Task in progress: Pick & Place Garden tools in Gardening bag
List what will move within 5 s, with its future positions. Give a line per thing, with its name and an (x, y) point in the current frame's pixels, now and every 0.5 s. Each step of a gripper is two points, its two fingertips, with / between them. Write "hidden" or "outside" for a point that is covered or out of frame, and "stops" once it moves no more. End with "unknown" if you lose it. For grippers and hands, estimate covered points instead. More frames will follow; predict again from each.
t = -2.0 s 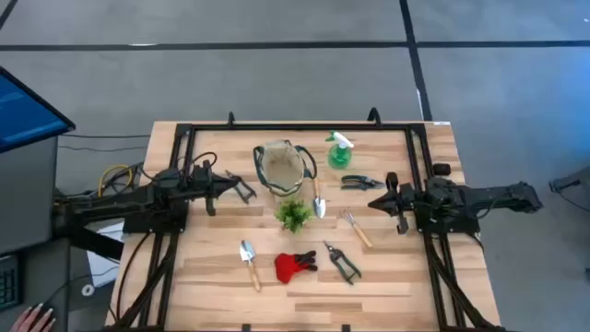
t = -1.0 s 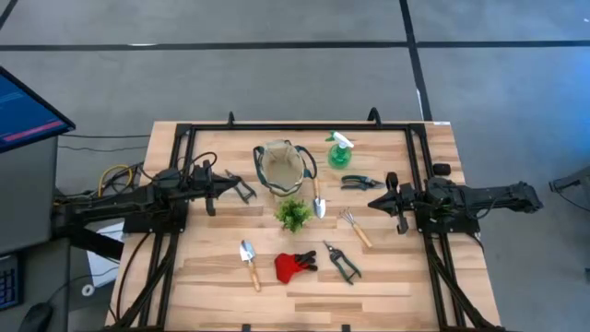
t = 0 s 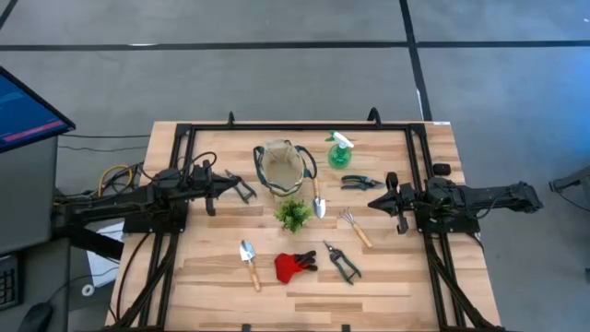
robot's left gripper: (237, 183)/(237, 183) (237, 183)/(237, 183) (237, 182)/(237, 182) (237, 182)/(237, 182) (237, 181)/(237, 182) (237, 181)/(237, 181) (234, 174)/(234, 174) (245, 171)/(245, 171) (256, 163)/(256, 163) (253, 154)/(253, 154) (253, 153)/(253, 153)
robot's right gripper: (368, 205)/(368, 205) (368, 205)/(368, 205) (368, 205)/(368, 205) (368, 205)/(368, 205) (368, 205)/(368, 205) (368, 205)/(368, 205) (370, 197)/(370, 197) (368, 191)/(368, 191) (363, 182)/(363, 182) (356, 171)/(356, 171) (346, 176)/(346, 176)

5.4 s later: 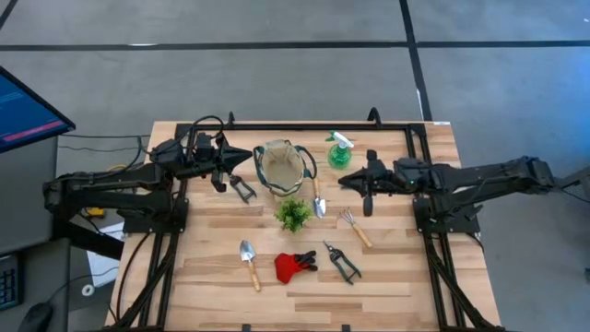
robot's left gripper: (253, 153)/(253, 153) (253, 154)/(253, 154) (255, 157)/(255, 157) (263, 149)/(263, 149) (265, 153)/(265, 153) (262, 150)/(262, 150) (262, 150)/(262, 150) (262, 150)/(262, 150) (259, 140)/(259, 140) (257, 130)/(257, 130) (257, 130)/(257, 130)
robot's right gripper: (338, 181)/(338, 181) (338, 174)/(338, 174) (345, 162)/(345, 162) (347, 154)/(347, 154) (342, 154)/(342, 154) (339, 149)/(339, 149) (340, 150)/(341, 148) (343, 144)/(348, 136) (338, 139)/(346, 128) (339, 145)/(345, 133) (335, 140)/(339, 134)

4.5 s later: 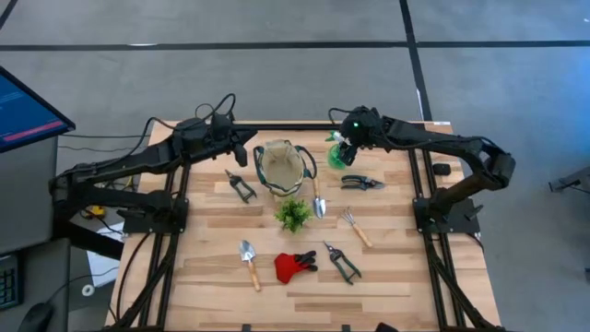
green spray bottle: (339, 152) (339, 152) (342, 151) (340, 127) (317, 130) (294, 138) (279, 154) (276, 162) stops
robot's right gripper: (339, 145)/(345, 133) (335, 140)/(339, 134) (335, 140)/(337, 138) (336, 118)/(338, 116) (323, 113)/(324, 111) (296, 133)/(296, 130) (276, 146)/(276, 143) (273, 151)/(273, 149) stops

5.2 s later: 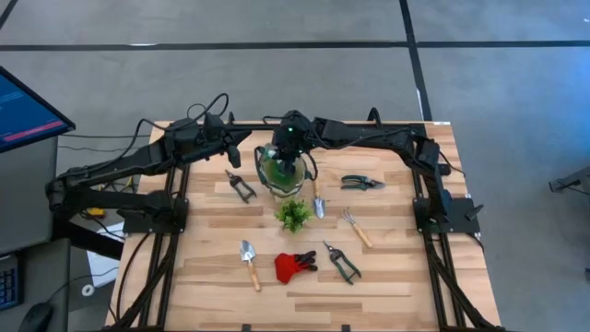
robot's right gripper: (273, 157)/(274, 155) (271, 163)/(273, 150) (275, 151)/(277, 135) (287, 134)/(290, 118) (293, 134)/(296, 119) (301, 137)/(302, 131) (305, 136)/(306, 131) (305, 131)/(306, 126) (318, 136)/(319, 132) (338, 143)/(338, 140) (351, 164)/(352, 161)

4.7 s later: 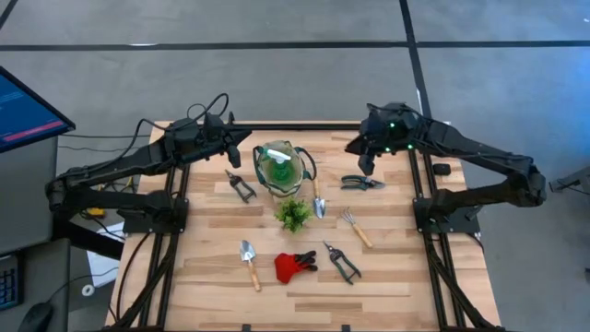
teal-handled pruning shears: (361, 183) (361, 183) (362, 183) (362, 183) (363, 183) (362, 184) (358, 171) (342, 142) (313, 137) (282, 153) (275, 165)
robot's right gripper: (345, 150)/(346, 148) (352, 170)/(353, 168) (350, 176)/(352, 170) (351, 182)/(354, 172) (354, 182)/(357, 173) (355, 180)/(355, 177) (354, 165)/(355, 163) (344, 129)/(346, 126) (299, 128)/(300, 126) (274, 147)/(275, 144) (269, 159)/(270, 156)

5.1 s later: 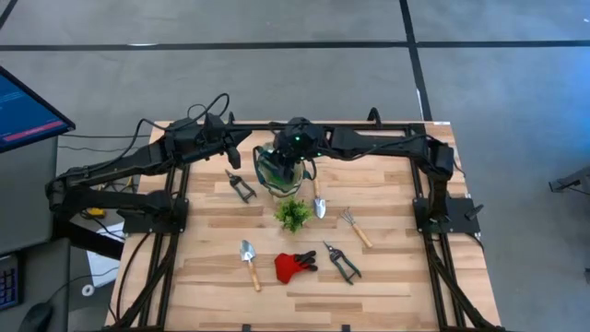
robot's left gripper: (251, 130)/(251, 130) (251, 130)/(251, 130) (251, 130)/(251, 130) (251, 130)/(251, 130) (251, 130)/(251, 130) (251, 133)/(251, 133) (249, 139)/(249, 139) (249, 139)/(249, 139) (249, 141)/(250, 141) (248, 158)/(248, 158) (246, 173)/(246, 173)
robot's right gripper: (269, 160)/(270, 157) (274, 166)/(275, 164) (273, 170)/(274, 167) (274, 172)/(275, 168) (276, 169)/(279, 154) (284, 146)/(286, 140) (291, 140)/(291, 140) (294, 132)/(295, 132) (306, 130)/(306, 130) (318, 142)/(318, 142) (315, 146)/(315, 146)

